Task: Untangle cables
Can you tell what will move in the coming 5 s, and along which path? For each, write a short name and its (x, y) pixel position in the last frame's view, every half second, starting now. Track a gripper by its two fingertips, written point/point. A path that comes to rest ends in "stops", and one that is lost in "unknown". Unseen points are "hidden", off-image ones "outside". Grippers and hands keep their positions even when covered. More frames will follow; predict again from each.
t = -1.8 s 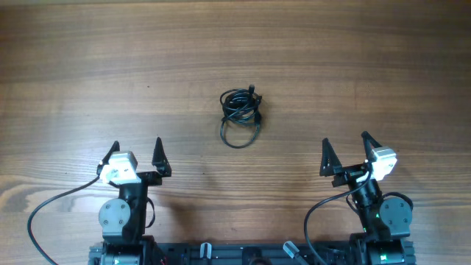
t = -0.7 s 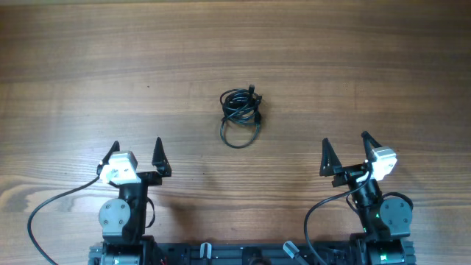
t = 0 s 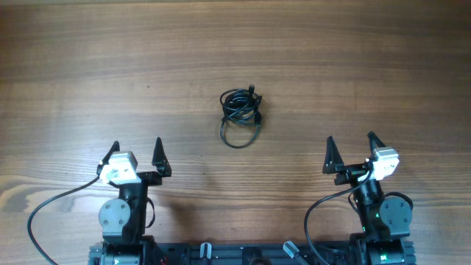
thin black cable: (241, 113) (241, 113) (241, 113) (241, 113) (241, 113) (241, 113) (241, 113) (249, 108) (252, 103) (238, 120) (233, 131)
thick black cable: (241, 105) (241, 105) (241, 105) (241, 105) (241, 105) (241, 105) (241, 105) (245, 100) (248, 98) (233, 118) (227, 127)
black cable with gold plugs: (242, 107) (242, 107) (242, 107) (242, 107) (242, 107) (242, 107) (242, 107) (247, 103) (249, 101) (236, 120) (230, 130)
robot's left gripper: (118, 143)/(156, 139) (118, 143)/(156, 139) (127, 124)/(166, 125) (187, 67)/(223, 72) (223, 66)/(255, 63) (227, 76)/(253, 59) (240, 86)/(253, 81) (255, 88)/(256, 88) (243, 66)/(243, 66) (226, 81)/(226, 81) (226, 107)/(231, 103)
robot's right gripper: (331, 138)/(369, 133) (331, 138)/(369, 133) (330, 134)/(367, 128) (322, 89)/(360, 87) (306, 90)/(339, 87) (306, 90)/(338, 88) (304, 92)/(335, 91) (303, 91)/(334, 92) (292, 90)/(320, 95) (264, 97)/(284, 101) (243, 120)/(263, 123)

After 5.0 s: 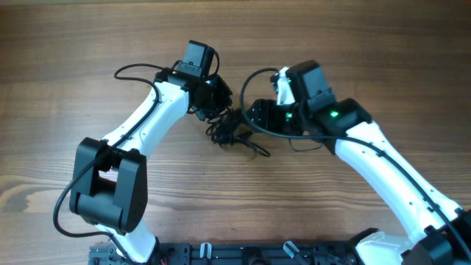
thin black cable: (233, 131) (233, 132) (233, 134) (232, 138) (232, 138) (233, 125) (234, 103) (240, 102) (260, 92) (274, 88) (277, 87)
thick black cable: (227, 127) (227, 129) (225, 130) (224, 134) (225, 134) (247, 132) (254, 124) (251, 126) (252, 130) (254, 130) (256, 130)
black cable with gold plugs: (230, 130) (230, 131) (229, 132) (229, 138) (230, 139) (251, 136) (256, 126) (253, 127) (255, 131) (265, 137) (272, 144)
robot's left gripper: (226, 107)/(231, 103) (222, 108)/(227, 103) (221, 109)/(230, 97) (188, 101)/(199, 81) (187, 103)/(199, 83) (195, 99)/(203, 91) (202, 96)/(212, 90) (203, 95)/(210, 91) (244, 78)/(244, 78) (253, 60)/(253, 60) (260, 64)/(260, 64)
robot's right gripper: (243, 120)/(263, 123) (225, 151)/(235, 151) (227, 114)/(240, 114) (225, 132)/(237, 131) (223, 138)/(228, 138) (251, 110)/(252, 110) (236, 67)/(236, 67) (267, 71)/(267, 71) (284, 84)/(284, 84) (285, 105)/(286, 105) (319, 103)/(320, 103)

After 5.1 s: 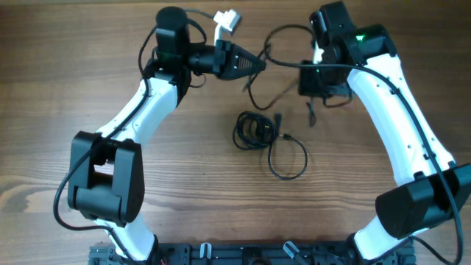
thin black cable: (277, 85) (316, 77) (436, 91) (428, 87) (421, 82) (415, 80) stops
thick black cable: (256, 130) (256, 130) (256, 130) (256, 130) (256, 130) (256, 130) (256, 130) (256, 130) (258, 131) (253, 118) (241, 103)
black cable with gold plugs: (272, 144) (272, 144) (272, 144) (272, 144) (272, 144) (272, 144) (272, 144) (272, 144) (276, 144) (268, 133) (250, 112)
robot's left gripper: (265, 67)/(265, 66) (257, 80)/(274, 64) (217, 99)/(245, 87) (215, 101)/(244, 89) (215, 100)/(244, 89) (215, 100)/(244, 89) (184, 80)/(211, 71) (232, 117)/(248, 114) (244, 123)/(251, 123) (260, 91)/(260, 91) (246, 48)/(246, 48)
robot's right gripper: (309, 90)/(309, 91) (350, 55)/(351, 55) outside (468, 92)/(468, 92) (413, 60)/(442, 80) (426, 28)/(460, 48) (330, 53)/(355, 60) (314, 61)/(341, 67) (314, 65)/(341, 71) (310, 67)/(338, 73) (300, 65)/(325, 70)

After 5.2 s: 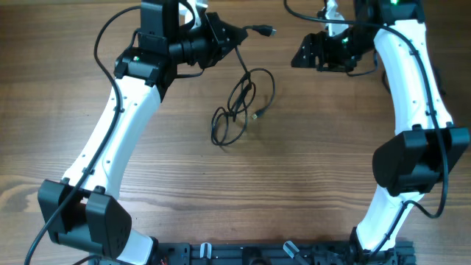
thick black cable: (237, 98) (244, 88) (237, 84) (232, 80) (227, 75) (254, 74) (251, 70) (239, 72) (232, 96) (226, 118) (225, 118)
black cable with gold plugs: (244, 105) (259, 98) (259, 96) (256, 95) (253, 94) (255, 96) (255, 96) stops
robot's left gripper: (246, 34)/(246, 34) (253, 15)/(253, 15) (228, 5)/(227, 5) (217, 6)/(217, 5) (208, 16)/(208, 16) (197, 72)/(197, 72) (209, 70)/(209, 70) (233, 62)/(237, 60) (171, 74)/(190, 56) (158, 82)/(180, 62) (156, 84)/(179, 64)
robot's right gripper: (292, 64)/(316, 68) (287, 64)/(310, 66) (278, 62)/(301, 62) (252, 77)/(268, 75) (254, 73)/(255, 73) (294, 69)/(294, 69) (281, 61)/(282, 61) (250, 59)/(251, 59) (233, 70)/(240, 72) (215, 95)/(232, 97) (223, 105)/(232, 106)

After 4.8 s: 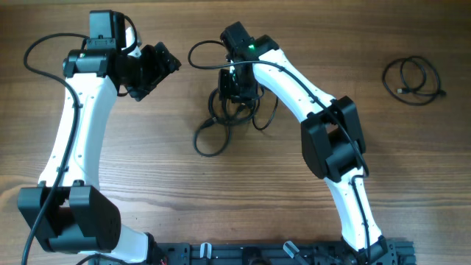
thick black cable: (226, 118) (224, 118) (230, 105) (233, 94) (231, 90) (227, 84) (272, 73) (283, 72) (324, 64) (374, 53) (447, 82)
robot's left gripper: (156, 84)/(179, 64) (155, 85)/(179, 64) (159, 87)/(183, 66) (197, 85)/(223, 67) (218, 71)/(230, 61) (227, 69)/(228, 69) (212, 75)/(212, 75) (218, 75)/(218, 75) (290, 61)/(315, 51) (186, 75)/(211, 56) (184, 78)/(211, 61)
robot's right gripper: (220, 99)/(231, 101) (227, 110)/(228, 110) (232, 99)/(232, 99) (231, 64)/(231, 64) (229, 68)/(229, 69) (212, 67)/(212, 68) (342, 46)/(342, 47) (344, 51)/(344, 51) (321, 55)/(321, 56) outside outside

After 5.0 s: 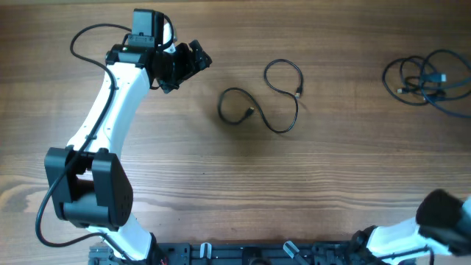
thick black cable: (447, 82) (462, 113) (445, 126) (439, 131) stops
black cable with gold plugs: (265, 99) (265, 99) (265, 99) (265, 99) (265, 99) (265, 99) (256, 90) (251, 84) (253, 84) stops
robot's left gripper: (184, 78)/(211, 61) (184, 80)/(211, 62) (184, 81)/(211, 64) (183, 79)/(210, 65) (187, 82)/(214, 69) (199, 89)/(221, 75) (199, 90)/(221, 76) (196, 90)/(218, 75) (197, 94)/(220, 79) (211, 92)/(238, 76) (228, 78)/(256, 70)
robot's right gripper: outside outside outside (444, 41)/(467, 71) (309, 52)/(335, 62) (295, 85)/(306, 88) (302, 81)/(302, 81) (264, 86)/(265, 86) (268, 85)/(268, 85) (280, 64)/(281, 64) (285, 54)/(286, 54)

